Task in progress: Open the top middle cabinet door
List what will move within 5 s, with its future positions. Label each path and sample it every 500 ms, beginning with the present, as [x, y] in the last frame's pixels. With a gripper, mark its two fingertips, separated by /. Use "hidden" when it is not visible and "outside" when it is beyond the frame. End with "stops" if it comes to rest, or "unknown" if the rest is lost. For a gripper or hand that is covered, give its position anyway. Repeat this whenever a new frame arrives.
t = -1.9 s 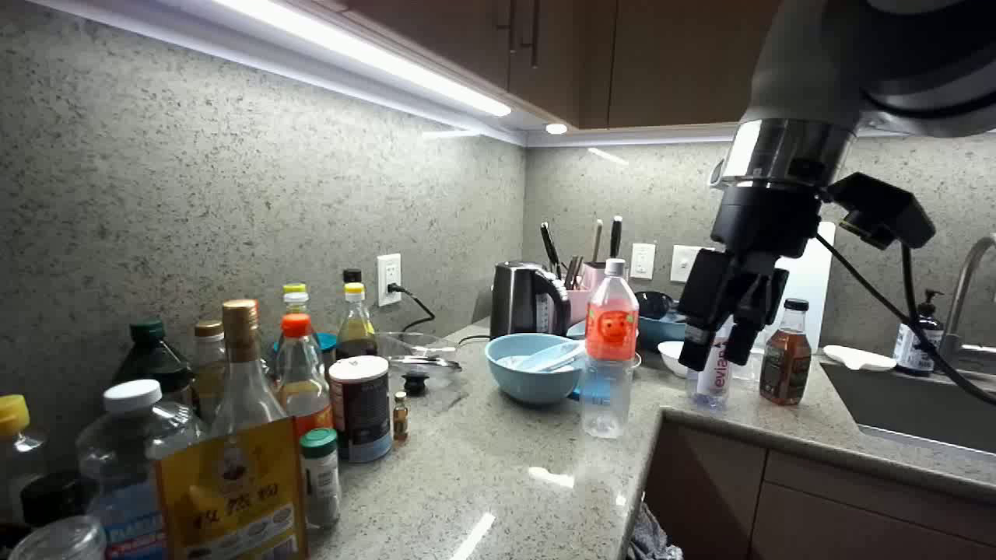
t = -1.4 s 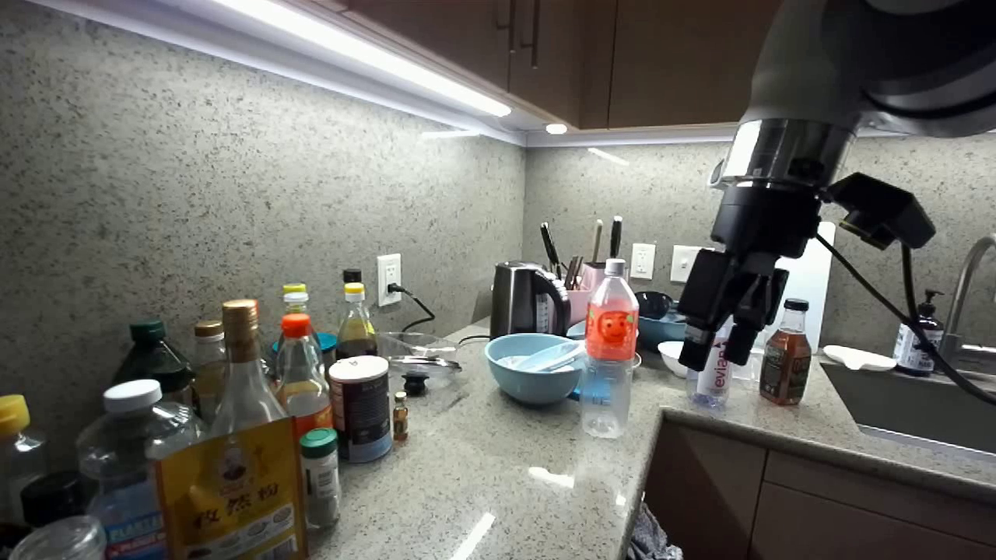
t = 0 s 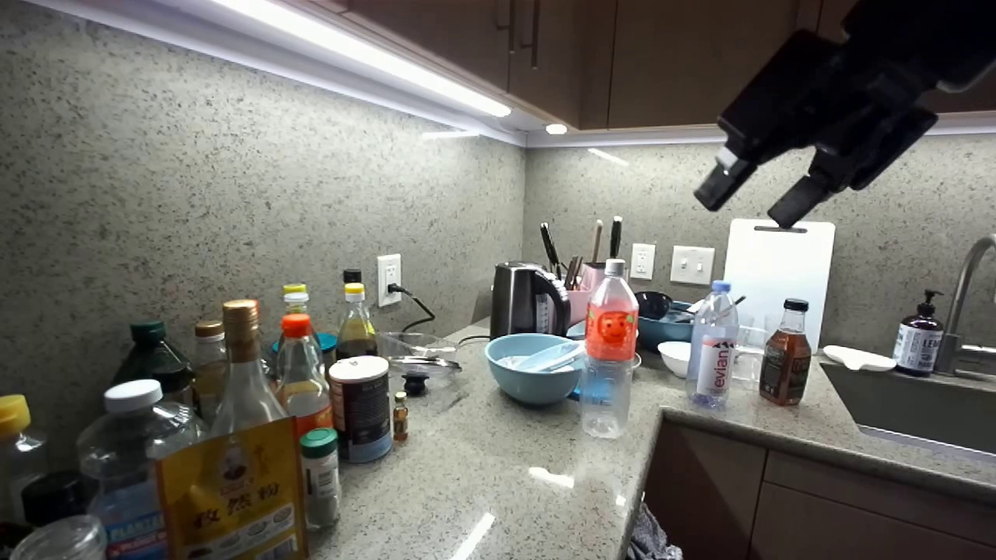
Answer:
robot gripper: [707, 205]/[778, 222] [613, 58]/[693, 103] outside outside outside outside outside outside outside outside outside

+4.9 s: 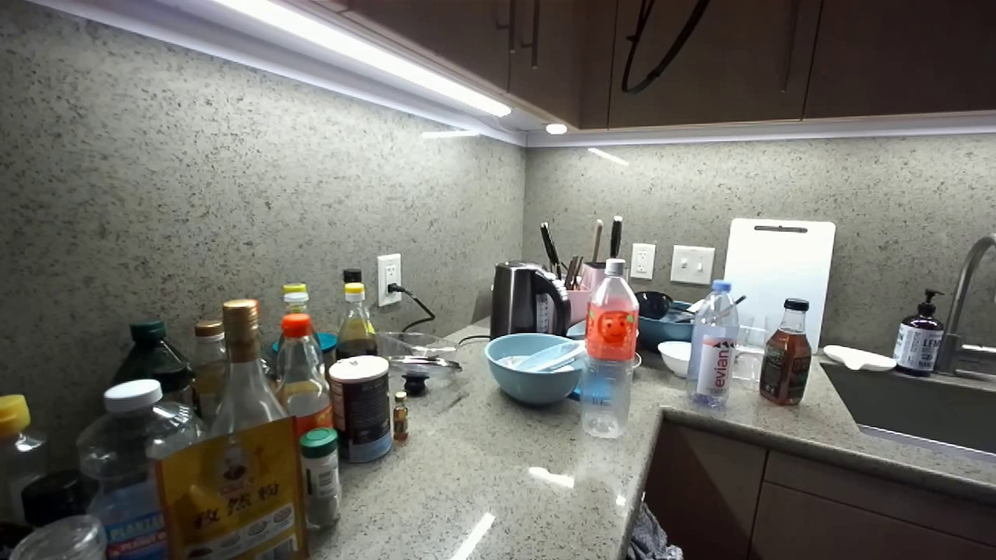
brown cabinet door: [450, 28] [450, 28] [450, 28] [450, 28] [450, 28] [450, 28] [452, 29] [460, 30] [470, 30] [485, 29] [507, 25]

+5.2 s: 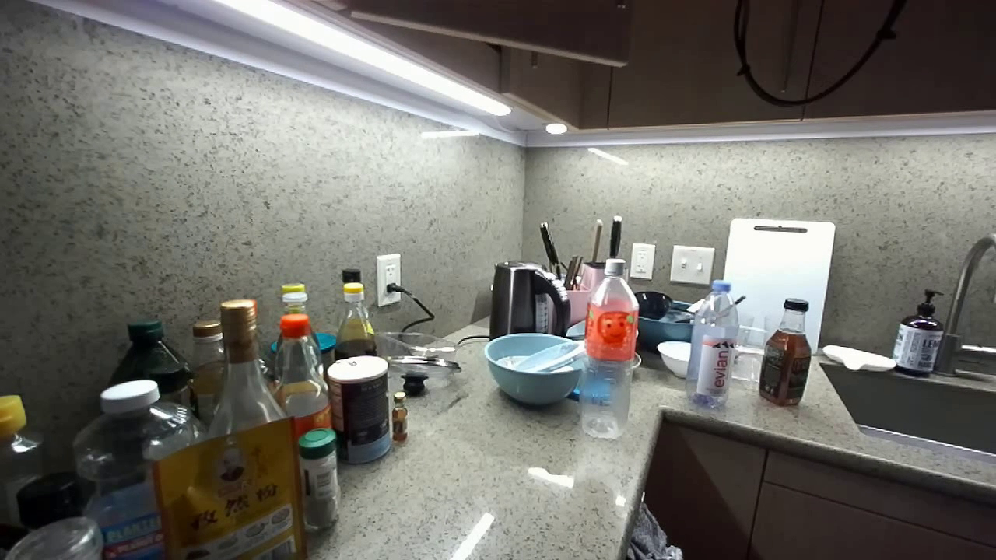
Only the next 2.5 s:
brown cabinet door: [517, 23] [484, 15] [451, 6] [482, 8] [496, 8] [496, 8]

